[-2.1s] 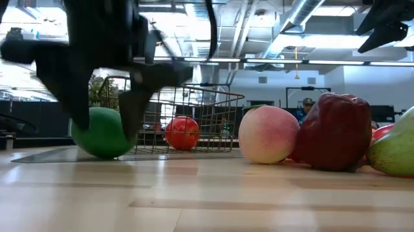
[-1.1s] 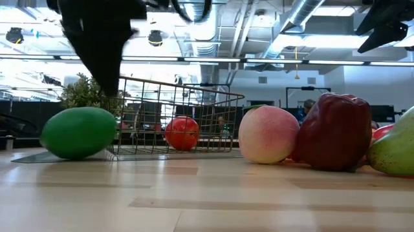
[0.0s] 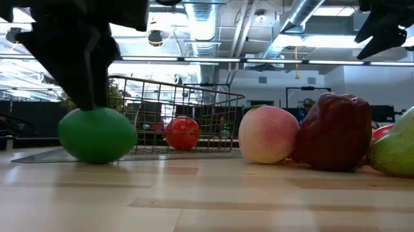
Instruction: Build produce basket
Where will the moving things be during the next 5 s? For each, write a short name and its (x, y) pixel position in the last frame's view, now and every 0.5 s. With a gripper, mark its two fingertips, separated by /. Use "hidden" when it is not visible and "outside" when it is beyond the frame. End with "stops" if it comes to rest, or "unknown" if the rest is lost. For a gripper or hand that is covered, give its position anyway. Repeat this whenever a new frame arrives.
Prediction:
green lime: (98, 135) (120, 137) (126, 137) (135, 136) (135, 136) (135, 136) (135, 136) (129, 136) (101, 136) (74, 135) (64, 119)
robot's left gripper: (104, 108)/(90, 110) (124, 121)/(112, 122) (131, 126)/(117, 125) (130, 112)/(124, 105) (149, 106)/(145, 105) (146, 109)/(146, 100) (156, 105)/(149, 95) (154, 129)/(143, 125) (135, 138)/(124, 133) (109, 143)/(87, 141) (91, 146)/(70, 144)

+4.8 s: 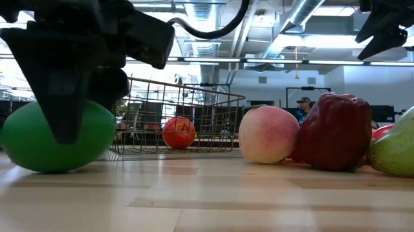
green lime: (57, 135) (74, 95) (91, 54) (185, 11) (193, 60) (195, 98) (202, 123) (204, 134) stops
robot's left gripper: (95, 147)/(68, 143) (80, 147)/(67, 142) (113, 80)/(112, 59) (193, 20)/(206, 6) (204, 64)/(215, 59) (199, 108)/(210, 105) (202, 115)/(216, 110) (209, 103)/(227, 89) (233, 49)/(251, 3) (256, 48)/(269, 12) (277, 78)/(292, 47)
robot's right gripper: (354, 43)/(358, 60) (354, 43)/(358, 60) (354, 43)/(358, 60) (354, 43)/(358, 60) (353, 43)/(358, 60) (353, 43)/(358, 60) (353, 43)/(359, 60) (353, 43)/(359, 60) (353, 43)/(359, 60) (353, 43)/(359, 61) (360, 49)/(366, 65)

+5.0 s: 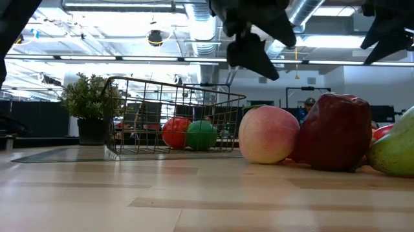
pink peach: (269, 135) (252, 135) (232, 135) (204, 134) (186, 134) (190, 134) (195, 133) (194, 127) (189, 117) (192, 64) (173, 64)
robot's left gripper: (277, 78)/(292, 47) (269, 83)/(285, 60) (272, 126)/(291, 125) (263, 79)/(286, 66) (218, 97)/(241, 83) (204, 86)/(212, 79) (188, 111)/(188, 104) (197, 132)/(196, 126) (186, 144)/(187, 134) (208, 60)/(215, 44) (169, 66)/(176, 66)

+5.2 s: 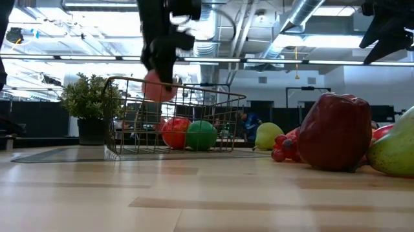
pink peach: (159, 86) (150, 117) (142, 132) (133, 132) stops
bunch of red grapes: (317, 147) (317, 147) (317, 147) (317, 147) (317, 147) (317, 147) (310, 147) (325, 110) (319, 72) (239, 48) (187, 58)
robot's left gripper: (163, 92)/(168, 92) (153, 120)/(158, 122) (155, 118)/(162, 121) (214, 64)/(227, 38) (277, 67)/(294, 44) (308, 123)/(330, 117) (305, 158)/(323, 153) (324, 137)/(331, 133) (325, 63)/(331, 58) (239, 42)/(242, 40) (194, 51)/(196, 50)

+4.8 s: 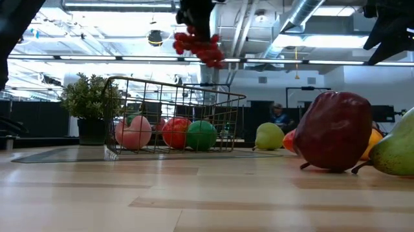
bunch of red grapes: (199, 48) (169, 73) (153, 104) (144, 127) (142, 139) stops
dark red apple: (334, 131) (334, 131) (334, 131) (334, 131) (334, 131) (334, 131) (333, 131) (329, 131) (323, 132) (312, 107) (235, 46)
robot's left gripper: (205, 46)/(207, 45) (176, 71)/(178, 70) (158, 109)/(162, 109) (165, 97)/(180, 87) (231, 9)/outside (286, 35)/outside (375, 79)/outside (363, 116)/(394, 100) (331, 147)/(355, 146) (316, 127)/(341, 115) (245, 50)/(257, 39)

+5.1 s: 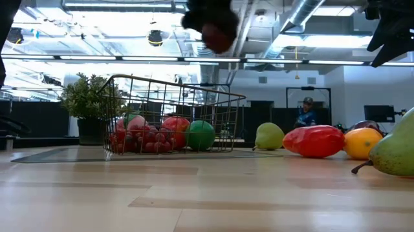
dark red apple: (219, 34) (184, 70) (182, 98) (186, 110) (193, 126) (195, 130) stops
robot's left gripper: (223, 48)/(235, 41) (179, 84)/(187, 83) (186, 107)/(194, 104) (183, 119)/(193, 118) (180, 120)/(192, 118) (204, 64)/(215, 54) (237, 67)/(255, 58) (257, 93)/(276, 90) (257, 110)/(277, 109) (260, 132)/(281, 130) (259, 140)/(278, 140)

